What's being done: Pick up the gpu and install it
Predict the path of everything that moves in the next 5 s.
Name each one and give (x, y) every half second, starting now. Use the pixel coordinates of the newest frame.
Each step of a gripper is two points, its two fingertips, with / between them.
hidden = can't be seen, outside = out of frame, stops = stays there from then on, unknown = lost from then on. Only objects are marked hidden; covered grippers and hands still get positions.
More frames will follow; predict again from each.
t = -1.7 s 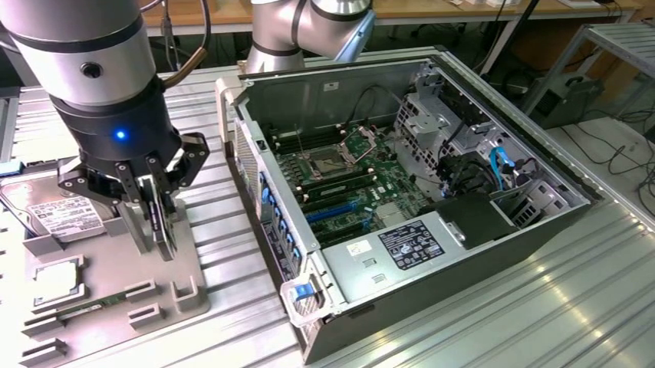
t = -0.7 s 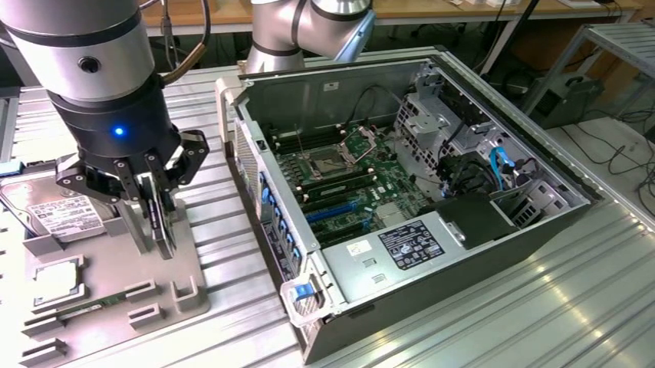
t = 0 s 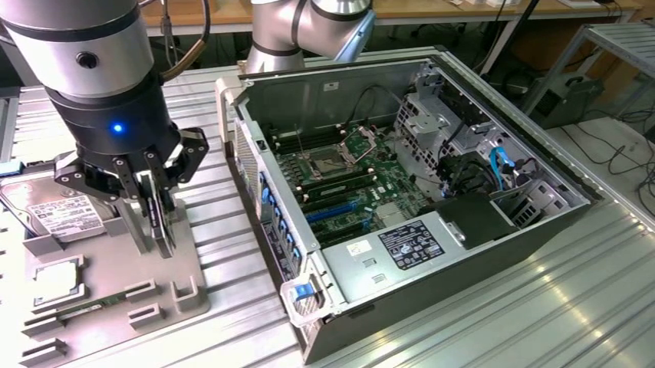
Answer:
graphics card: (157, 212) (156, 210) (155, 209) (154, 207) (153, 205) (152, 202) (151, 201) stops
gripper: (168, 205)/(151, 210) (167, 204)/(150, 209) (167, 203)/(150, 208) (166, 202)/(149, 206) (166, 200)/(148, 205) (164, 197)/(147, 201) stops

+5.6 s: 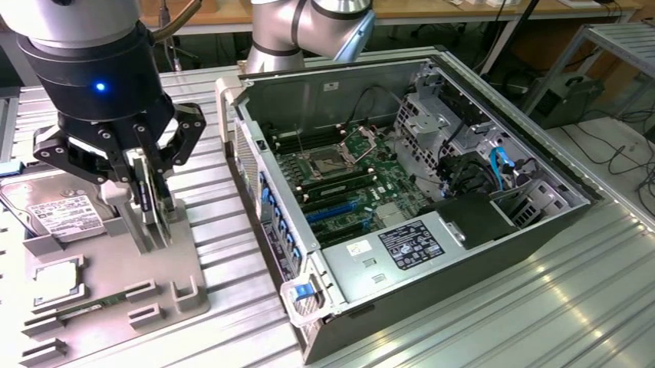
graphics card: (148, 196) (148, 194) (147, 192) (146, 190) (145, 187) (144, 184) (143, 181) (141, 177) (140, 173) (140, 171) (138, 167)
gripper: (163, 193)/(144, 198) (162, 193)/(144, 198) (162, 192)/(143, 197) (161, 189)/(142, 194) (160, 187)/(141, 192) (159, 184)/(139, 189) (158, 181)/(138, 186) (157, 180)/(137, 184) (156, 177)/(136, 182) stops

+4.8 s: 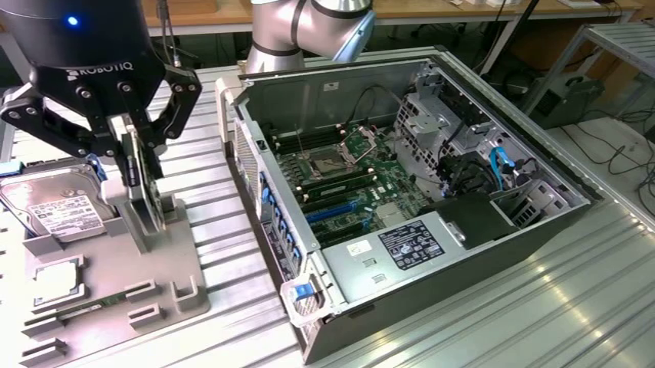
graphics card: (139, 170) (137, 163) (130, 144) (120, 118) (134, 115) (148, 113) (157, 113) (163, 112) (167, 111) (171, 111) (175, 110)
gripper: (155, 174)/(134, 179) (154, 171)/(133, 176) (143, 135)/(120, 139) (138, 122)/(114, 127) (157, 119)/(134, 124) (164, 118)/(141, 122) (173, 117)/(151, 121) (177, 116)/(155, 120) (180, 116)/(158, 120) (183, 115)/(162, 119) (188, 114)/(166, 118)

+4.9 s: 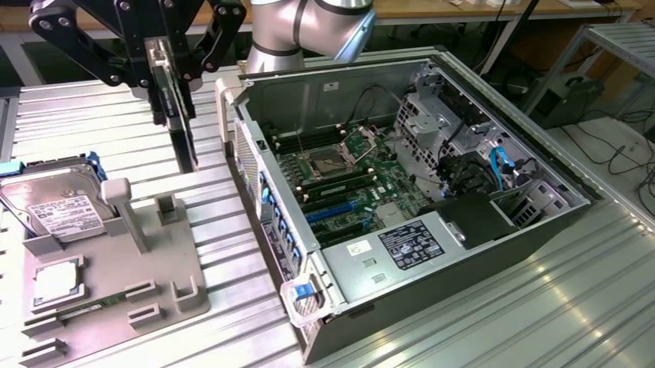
graphics card: (174, 110) (178, 110) (181, 109) (185, 108) (189, 108) (193, 108) (196, 107) (199, 107) (202, 106) (205, 106) (210, 105)
gripper: (187, 115)/(165, 119) (190, 114)/(169, 118) (194, 113)/(173, 117) (197, 113)/(176, 117) (200, 113)/(179, 116) (203, 112)/(183, 116) (206, 112)/(185, 116) (208, 111)/(188, 115) (212, 111)/(192, 115) (216, 110)/(195, 114) (220, 109)/(200, 113)

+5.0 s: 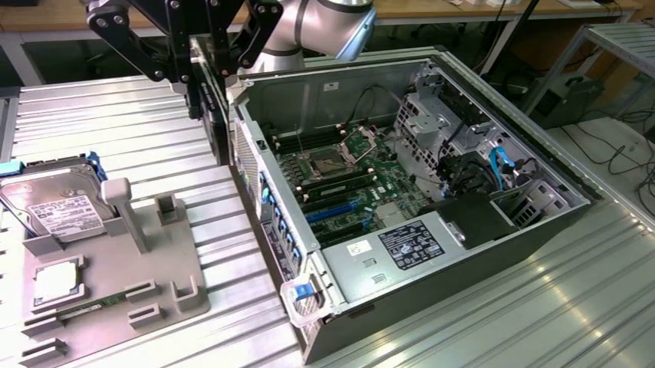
graphics card: (210, 105) (215, 105) (220, 104) (226, 103) (232, 102) (238, 101) (244, 100) (248, 99) (252, 99) (257, 98) (261, 97)
gripper: (220, 109)/(200, 113) (225, 109)/(205, 112) (230, 108)/(210, 112) (236, 107)/(217, 111) (240, 106)/(221, 110) (246, 106)/(227, 109) (250, 105)/(232, 108) (254, 104)/(235, 108) (258, 104)/(239, 107) (262, 103)/(243, 107) (265, 103)/(247, 106)

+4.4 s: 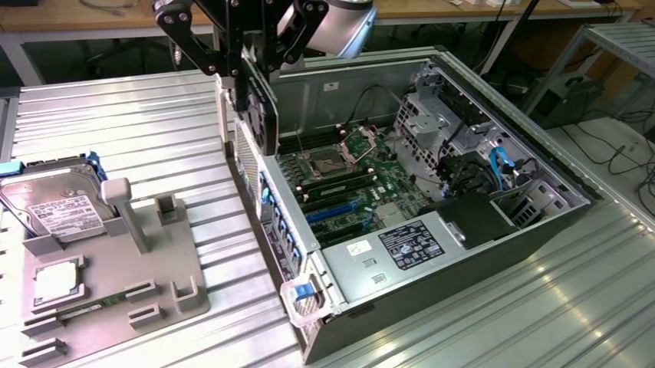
graphics card: (256, 98) (260, 98) (264, 97) (268, 97) (272, 96) (276, 95) (280, 95) (284, 94) (287, 93) (290, 93) (293, 92)
gripper: (261, 103)/(242, 107) (265, 103)/(246, 106) (269, 102)/(251, 105) (273, 101)/(255, 105) (276, 101)/(259, 104) (280, 100)/(263, 104) (283, 100)/(266, 103) (287, 99)/(270, 103) (290, 99)/(273, 102) (293, 98)/(276, 102) (296, 98)/(279, 101)

